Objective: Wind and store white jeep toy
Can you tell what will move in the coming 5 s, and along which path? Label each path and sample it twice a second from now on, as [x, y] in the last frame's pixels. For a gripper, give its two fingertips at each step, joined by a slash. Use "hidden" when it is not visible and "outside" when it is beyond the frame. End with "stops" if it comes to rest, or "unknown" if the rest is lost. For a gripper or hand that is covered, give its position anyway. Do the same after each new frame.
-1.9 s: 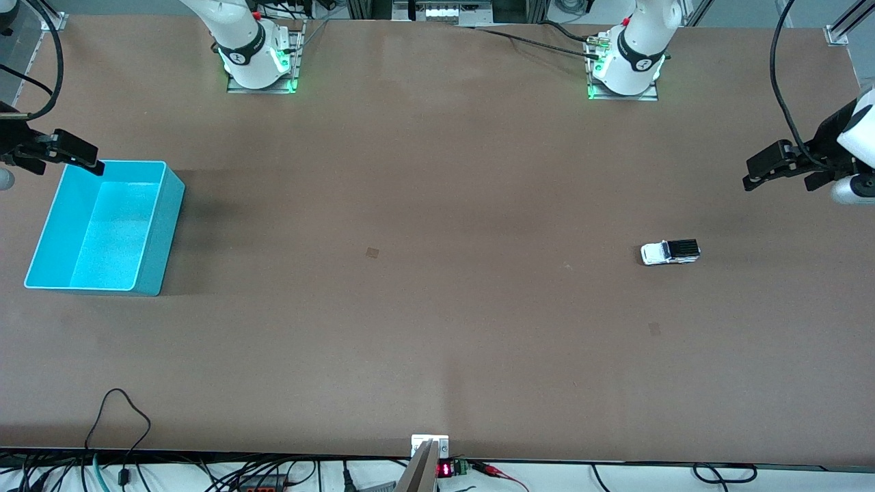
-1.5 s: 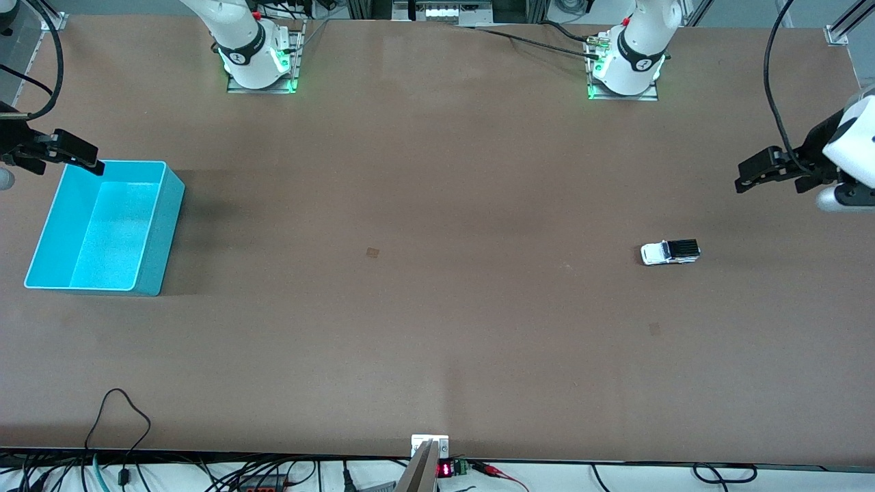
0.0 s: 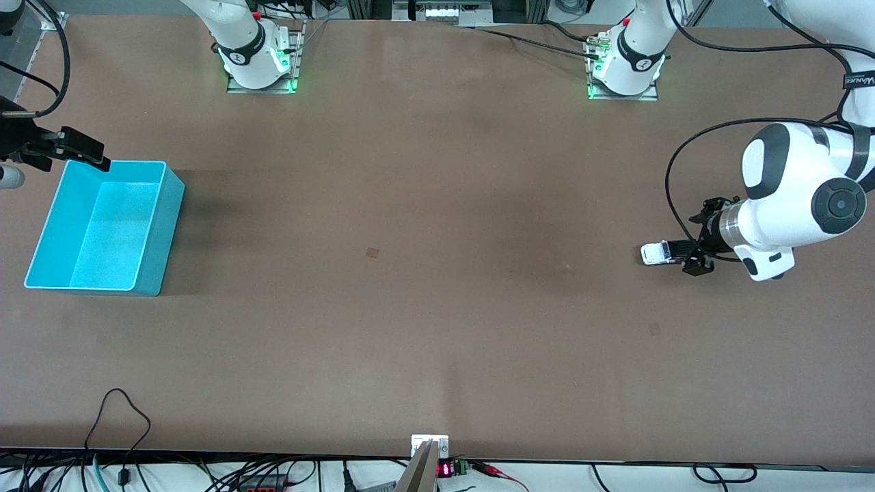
robot's left gripper: [679, 260]/[692, 222] [683, 264]/[687, 226] [687, 268]/[685, 231] [686, 268]/[682, 233] [686, 270]/[680, 235] stops

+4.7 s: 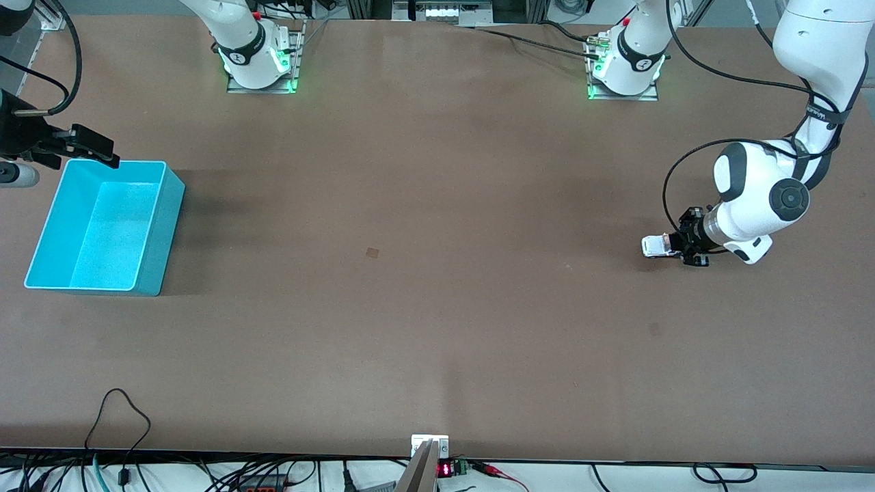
white jeep toy: [670, 245] [670, 243] [670, 243] [672, 243] [677, 243] [682, 243] [697, 242] [717, 241] [734, 239] stops
robot's left gripper: [677, 255]/[675, 237] [676, 254]/[674, 236] [676, 254]/[674, 236] [678, 254]/[676, 236] [683, 254]/[681, 236] [690, 253]/[686, 235] [704, 252]/[701, 234] [725, 251]/[721, 233] [740, 250]/[737, 232] [754, 250]/[751, 232] [757, 249]/[757, 215]

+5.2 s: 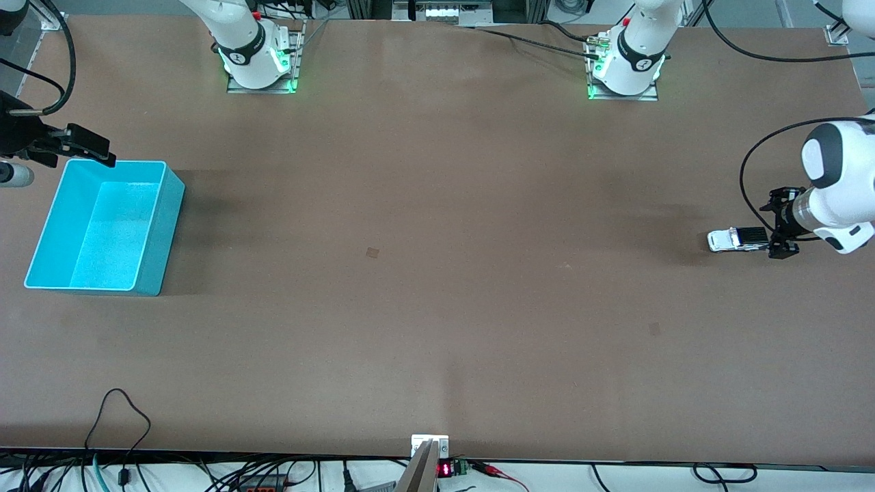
white jeep toy: [737, 239] [698, 242] [638, 244] [557, 247] [468, 251] [379, 252] [306, 255] [265, 256] stops
robot's left gripper: [763, 247]/[764, 211] [778, 255]/[779, 216] [768, 273]/[773, 234] [759, 278]/[777, 241] [743, 261]/[782, 239] [754, 240]/[804, 232] [751, 242]/[802, 237] [750, 234]/[802, 237] [737, 233]/[792, 235] [760, 193]/[821, 194] [755, 185]/[812, 186]
robot's right gripper: [61, 164]/[112, 162] [61, 163]/[112, 161] [60, 163]/[112, 161] [60, 163]/[111, 161] [60, 163]/[111, 161] [60, 163]/[111, 161] [60, 163]/[111, 161] [61, 164]/[112, 163] [68, 167]/[118, 164] [88, 170]/[133, 151] [121, 189]/[159, 162]

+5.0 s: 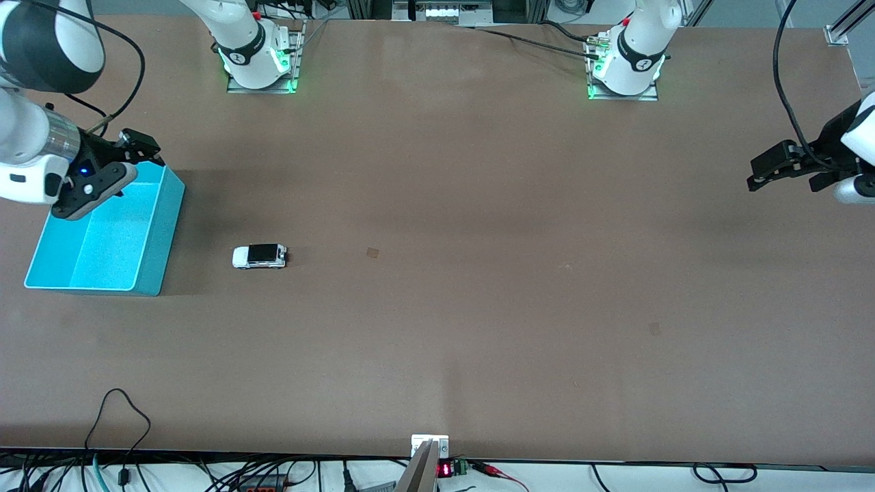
robot's right gripper: [124, 191]/[161, 163] [158, 209]/[182, 172] [188, 227]/[207, 189] [211, 245]/[225, 207] [228, 251]/[240, 216] [250, 263]/[258, 228] [258, 269]/[266, 235] [263, 269]/[269, 236] [265, 271]/[272, 238] [269, 267]/[273, 245] [269, 266]/[273, 247]

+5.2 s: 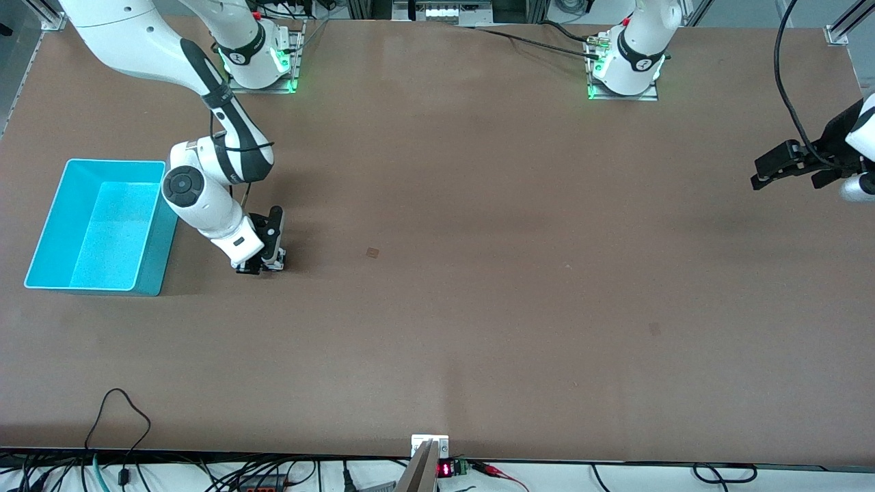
white jeep toy: [260, 258] [208, 239] [154, 219] [102, 185] [108, 182] [105, 186] [107, 197] [112, 209] [118, 215] stops
robot's right gripper: [267, 268]/[271, 249] [221, 262]/[233, 242] [148, 228]/[171, 214] [96, 198]/[119, 192] [102, 193]/[124, 192] [102, 196]/[123, 197] [102, 207]/[123, 209] [109, 220]/[129, 222] [115, 225]/[135, 226] stops

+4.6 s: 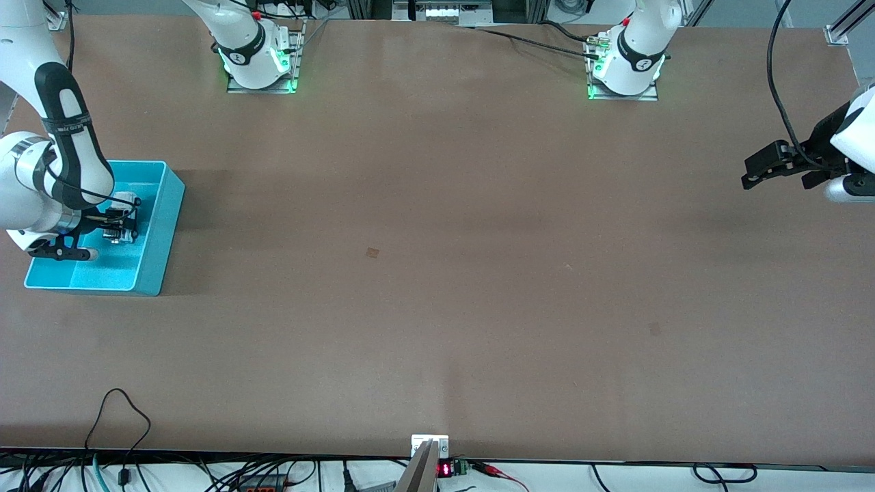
robot's right gripper: [119, 227]/[139, 228] [121, 227]/[140, 229] [121, 228]/[141, 229] [117, 228]/[144, 230] [109, 232]/[144, 233] [92, 220]/[129, 221] [47, 197]/[92, 195] [23, 172]/[75, 167] [61, 159]/[114, 158] [66, 169]/[119, 169] [67, 170]/[120, 170]

